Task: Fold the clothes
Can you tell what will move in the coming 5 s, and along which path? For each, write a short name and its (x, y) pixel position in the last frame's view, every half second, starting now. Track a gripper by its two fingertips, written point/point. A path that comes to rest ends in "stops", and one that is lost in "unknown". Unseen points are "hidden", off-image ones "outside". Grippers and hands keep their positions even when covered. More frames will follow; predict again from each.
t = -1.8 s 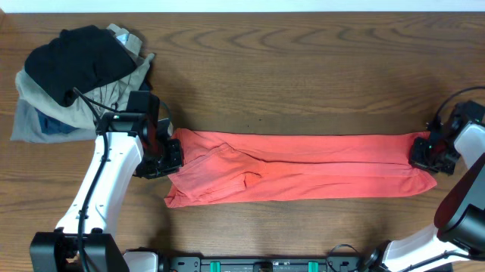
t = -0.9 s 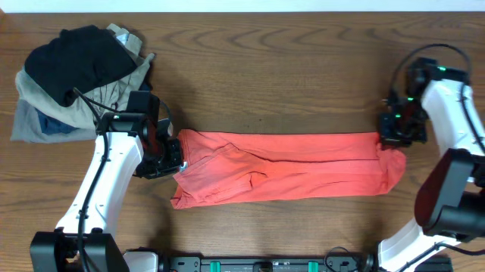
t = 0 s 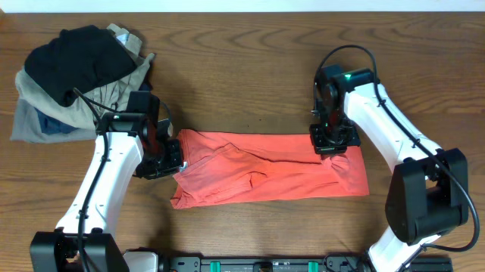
robot's left gripper: (174, 169)/(179, 167) (174, 169)/(179, 167) (174, 169)/(179, 167) (174, 169)/(179, 167) (174, 169)/(179, 167) (174, 169)/(179, 168) (174, 169)/(178, 168) (174, 169)/(178, 168) (169, 168)/(184, 165) (170, 168)/(187, 164) (170, 168)/(189, 164)
robot's right gripper: (328, 160)/(328, 160) (307, 162)/(318, 161) (324, 167)/(345, 163) (322, 176)/(322, 176) (289, 185)/(297, 182) (298, 153)/(313, 150) (294, 153)/(306, 151) (291, 140)/(291, 140) (286, 152)/(300, 150) (319, 154)/(322, 154) (300, 177)/(302, 177)

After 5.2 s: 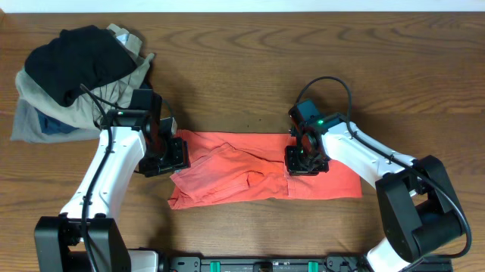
robot's left gripper: (170, 168)/(190, 164) (173, 170)/(193, 165) (170, 181)/(194, 174) (191, 179)/(192, 179) (192, 174)/(198, 173) (232, 173)/(236, 173) (216, 169)/(233, 169) (231, 165)/(234, 165) (235, 169)/(236, 170) (224, 175)/(224, 175) (214, 171)/(223, 171)
robot's right gripper: (294, 177)/(300, 176) (302, 156)/(313, 157) (307, 154)/(318, 154) (307, 154)/(319, 154) (308, 154)/(320, 154) (309, 154)/(320, 155) (309, 156)/(321, 156) stops

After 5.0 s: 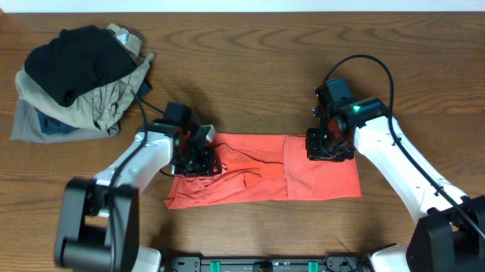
red t-shirt: (265, 168) (265, 168) (265, 168) (258, 167) (235, 163) (255, 166) (268, 168) (271, 169) (268, 169) (271, 169) (272, 168)
robot's left gripper: (214, 171)/(223, 171) (178, 155)/(201, 152) (184, 175)/(199, 171) (179, 173)/(182, 171) (173, 151)/(177, 150) (245, 167)/(248, 167) (279, 156)/(282, 156) (286, 164)/(289, 165) (265, 151)/(268, 152) (285, 158)/(288, 159) (277, 158)/(296, 164)
robot's right gripper: (311, 158)/(323, 159) (311, 158)/(323, 158) (311, 158)/(324, 158) (319, 155)/(331, 156) (343, 150)/(356, 152) (344, 154)/(357, 155) (344, 155)/(357, 156) (344, 156)/(358, 158) (344, 157)/(358, 158) (344, 158)/(358, 159) (340, 157)/(358, 158)

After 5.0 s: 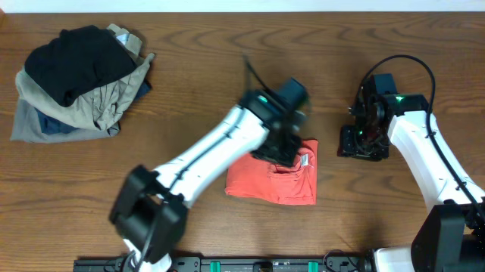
robot's left gripper: (277, 158)/(296, 164) (206, 117)/(226, 113) (226, 140)/(244, 139) (243, 162)/(259, 164) (239, 161)/(257, 164) (239, 161)/(258, 164) (239, 161)/(258, 164) (239, 160)/(258, 164) (240, 123)/(261, 128) (238, 139)/(259, 144) (220, 174)/(236, 175)
robot's right gripper: (340, 157)/(358, 158) (286, 146)/(303, 141) (293, 157)/(293, 157) (329, 156)/(340, 154) (290, 152)/(308, 147) (274, 172)/(282, 168) (324, 201)/(328, 200) (321, 179)/(324, 179) (301, 180)/(303, 180) (303, 201)/(308, 201) (314, 151)/(321, 152)

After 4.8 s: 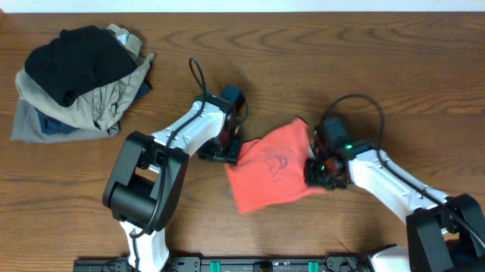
red t-shirt: (274, 166) (273, 161) (273, 158) (275, 159) (277, 162) (257, 152) (190, 101) (125, 68) (76, 60) (64, 61) (62, 62)
robot's left gripper: (219, 165)/(236, 169) (211, 156)/(233, 155) (228, 113)/(251, 119) (251, 134)/(265, 135) (269, 154)/(272, 154) (253, 147)/(253, 147) (179, 84)/(180, 84) (93, 33)/(94, 33) (38, 47)/(40, 47) (27, 79)/(57, 58) (47, 43)/(82, 26)
robot's right gripper: (312, 181)/(317, 181) (311, 149)/(321, 149) (319, 149)/(335, 147) (328, 160)/(346, 158) (328, 161)/(346, 159) (333, 159)/(351, 157) (335, 157)/(353, 156) (335, 158)/(354, 156) (335, 158)/(354, 156) (331, 158)/(358, 155) (313, 130)/(354, 126)

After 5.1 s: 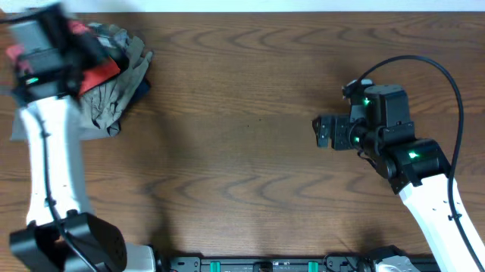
robot's left gripper: (79, 45)/(114, 32) (166, 118)/(201, 115) (143, 123)/(182, 121) (119, 131)/(162, 132) (119, 132)/(162, 132) (119, 132)/(162, 132) (119, 132)/(162, 133) (119, 133)/(162, 133) (119, 133)/(162, 133) (119, 133)/(162, 133) (117, 143)/(160, 142)
robot's right gripper: (312, 123)/(353, 118) (328, 128)/(370, 128) (347, 140)/(392, 144) (359, 161)/(406, 166) (359, 174)/(406, 179) (372, 164)/(418, 173) (368, 145)/(411, 152) (362, 148)/(406, 151) stops

